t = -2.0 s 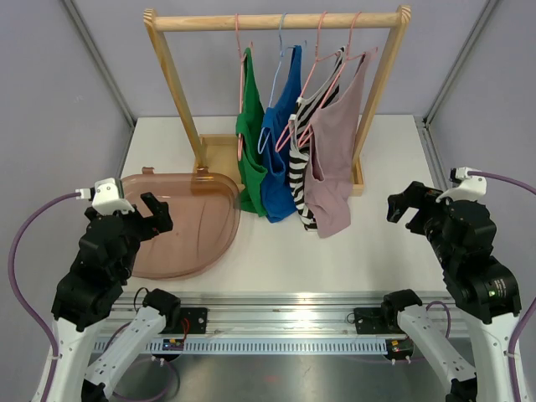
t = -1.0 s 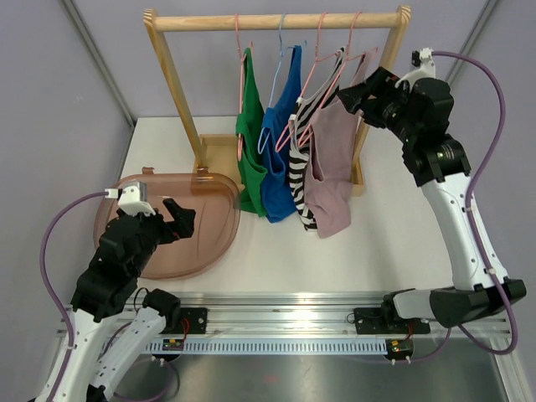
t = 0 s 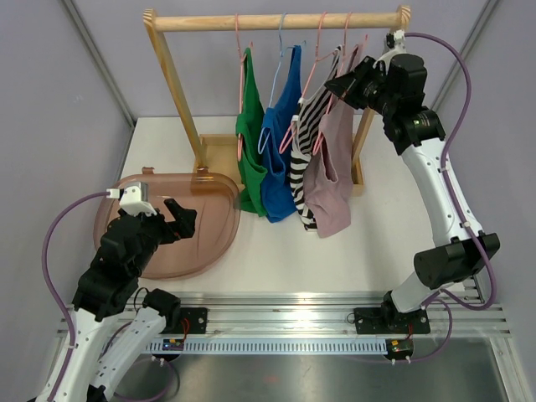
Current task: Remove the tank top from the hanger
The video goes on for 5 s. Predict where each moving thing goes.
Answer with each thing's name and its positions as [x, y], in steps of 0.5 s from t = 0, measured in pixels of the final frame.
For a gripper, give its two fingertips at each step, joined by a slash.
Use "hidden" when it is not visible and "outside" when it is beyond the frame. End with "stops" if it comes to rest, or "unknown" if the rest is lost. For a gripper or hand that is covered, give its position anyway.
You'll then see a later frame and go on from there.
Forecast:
mauve tank top: [332, 153] [338, 161] [335, 158] [344, 171] [348, 208] [347, 234] [335, 229] [305, 214] [314, 232] [315, 262] [306, 260]
black and white striped tank top: [312, 147] [314, 147] [313, 147] [313, 148] [314, 148] [314, 148] [314, 145] [313, 135] [314, 143] [313, 148] [313, 148]
pink hanger: [341, 85] [355, 86] [351, 76] [362, 129] [364, 183] [360, 208] [352, 210] [330, 211] [333, 209] [363, 147] [347, 124]
robot's left gripper: [165, 215]/[195, 210] [174, 213]/[203, 210] [179, 201]/[207, 203] [195, 169]/[222, 177] [270, 148]/[297, 176] [313, 145]/[337, 169] [313, 144]/[313, 144] [239, 120]/[239, 120] [257, 143]/[257, 143] [290, 217]/[290, 217] [268, 211]/[268, 211]
robot's right gripper: [328, 85]/[328, 86] [345, 86]/[345, 86] [341, 75]/[341, 76] [350, 121]/[350, 121] [356, 187]/[356, 187] [355, 210]/[355, 210] [352, 214]/[352, 214] [339, 240]/[338, 240] [344, 240]/[343, 239] [350, 161]/[350, 161] [331, 125]/[332, 126]

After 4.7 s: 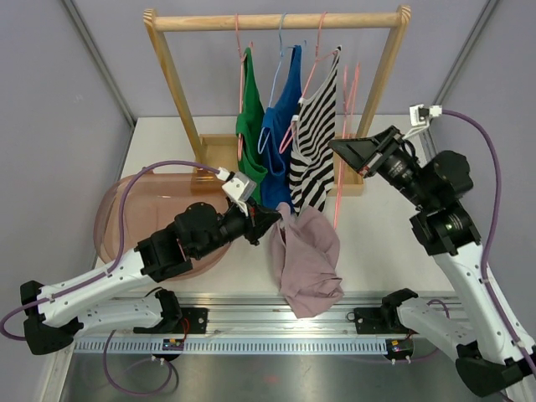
mauve tank top: [307, 260] [305, 261] [303, 263] [303, 263] [300, 261] [297, 260] [279, 237] [235, 216] [182, 213] [180, 238] [180, 240]
pink hanger: [346, 141] [348, 108] [350, 76] [353, 88] [354, 86] [353, 85] [350, 84] [349, 84] [350, 85] [356, 85] [351, 85]
robot's left gripper: [280, 213]/[280, 213] [253, 210]/[270, 218] [242, 213]/[271, 226] [263, 229]/[290, 246] [285, 248]/[309, 266] [302, 267]/[303, 267] [273, 237]/[274, 237] [196, 177]/[197, 177] [161, 194]/[163, 193] [151, 214]/[184, 206] [159, 211]/[191, 206]
robot's right gripper: [332, 142]/[332, 142] [336, 95]/[336, 95] [340, 74]/[340, 75] [345, 71]/[345, 91] [372, 126]/[389, 135] [382, 168]/[409, 169] [385, 174]/[415, 172] [386, 166]/[415, 165] [369, 117]/[389, 118] [315, 87]/[337, 91] [301, 82]/[321, 83]

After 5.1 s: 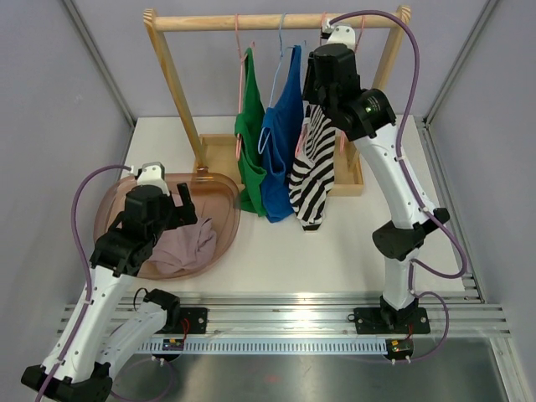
black and white striped tank top: [314, 151] [314, 151] [317, 147] [330, 187] [341, 227] [342, 239] [329, 237] [314, 236] [319, 261] [312, 269] [312, 270]
pink hanger: [315, 90] [325, 88] [334, 88] [353, 148] [368, 198] [374, 210] [364, 218] [349, 220] [347, 180] [356, 128] [345, 95]
robot's left gripper: [160, 211]/[193, 206] [163, 211]/[195, 207] [169, 206]/[200, 203] [218, 172]/[247, 183] [287, 144]/[318, 165] [296, 148]/[298, 150] [271, 146]/[271, 147] [236, 153]/[236, 153] [266, 199]/[266, 199] [280, 228]/[282, 229] [253, 227]/[281, 243]
robot's right gripper: [308, 84]/[319, 85] [323, 80]/[323, 80] [331, 82]/[331, 82] [347, 152]/[347, 152] [369, 199]/[369, 199] [379, 209]/[379, 209] [363, 220]/[363, 220] [359, 226]/[359, 226] [359, 203]/[359, 203] [354, 134]/[354, 134] [338, 88]/[338, 88]

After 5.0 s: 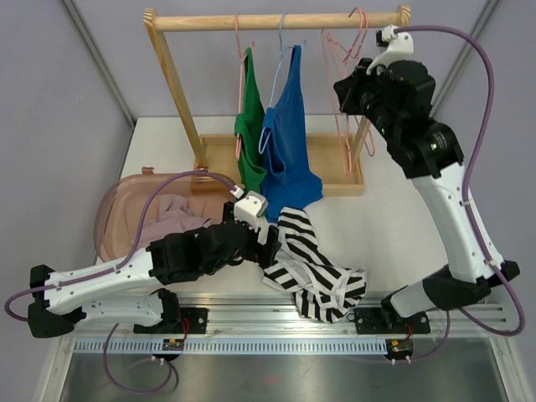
black and white striped tank top: [312, 270] [312, 270] [312, 270] [316, 270] [300, 270] [227, 215] [180, 210] [179, 224] [179, 230] stops
light blue hanger: [280, 88] [280, 88] [280, 88] [280, 88] [280, 88] [280, 88] [280, 88] [280, 88] [280, 88] [290, 85] [302, 81]
robot's left gripper: [251, 227]/[280, 243] [242, 228]/[271, 244] [280, 242]/[306, 260] [299, 264]/[320, 281] [292, 265]/[293, 265] [219, 209]/[220, 209] [155, 204]/[174, 199] [154, 212]/[187, 205] [154, 209]/[187, 202] stops
robot's right gripper: [339, 85]/[339, 85] [339, 79]/[343, 79] [343, 100]/[376, 102] [381, 165]/[414, 159] [379, 171]/[410, 163] [374, 167]/[406, 159] [346, 144]/[372, 134] [294, 98]/[323, 100] [266, 82]/[300, 82] [286, 84]/[302, 83] [300, 81]/[300, 81]

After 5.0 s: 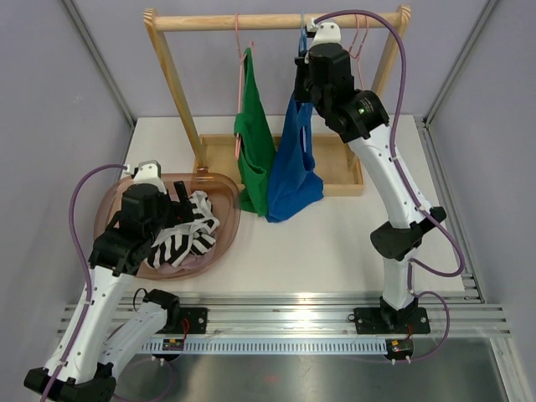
blue tank top: [296, 151] [301, 142] [315, 171] [333, 209] [328, 217] [322, 226] [307, 238] [305, 266] [295, 266] stops
light blue hanger: [303, 81] [317, 77] [327, 136] [346, 179] [345, 196] [343, 213] [343, 189] [336, 145] [333, 125] [333, 90] [337, 88]
robot's left gripper: [158, 209]/[190, 204] [162, 206]/[194, 202] [194, 176]/[223, 182] [252, 153]/[283, 171] [280, 156]/[289, 161] [246, 147]/[247, 147] [237, 167]/[237, 167] [287, 242]/[287, 242] [252, 221]/[279, 238] [231, 222]/[261, 237] [229, 226]/[259, 241]
robot's right gripper: [300, 81]/[300, 81] [315, 72]/[315, 72] [326, 128]/[326, 128] [349, 181]/[349, 181] [353, 203]/[353, 203] [356, 220]/[357, 220] [360, 222]/[360, 222] [351, 170]/[351, 170] [337, 130]/[337, 130] [333, 75]/[334, 75] [319, 83]/[339, 82]

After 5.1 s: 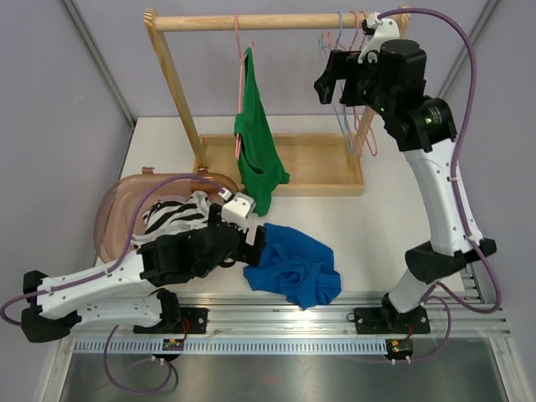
blue tank top: [295, 266] [296, 267] [300, 268] [289, 262] [242, 240] [181, 209] [192, 227] [197, 230] stops
pink hanger: [244, 90] [244, 90] [244, 90] [244, 90] [244, 90] [244, 90] [244, 90] [244, 90] [246, 90] [252, 88] [258, 86]
robot's left gripper: [235, 227]/[265, 242] [276, 245]/[301, 262] [298, 268]/[310, 277] [285, 267]/[288, 269] [237, 233]/[240, 234] [167, 194]/[171, 194] [162, 201]/[196, 199] [152, 202]/[186, 197] [158, 199]/[192, 196] [164, 198]/[198, 197] [167, 199]/[200, 198]
robot's right gripper: [318, 85]/[351, 83] [352, 137]/[385, 129] [352, 169]/[383, 160] [354, 173]/[385, 164] [353, 174]/[384, 165] [348, 165]/[379, 157] [334, 149]/[359, 141] [267, 129]/[292, 125] [233, 99]/[265, 97] [252, 97]/[265, 95] [258, 95]/[258, 95]

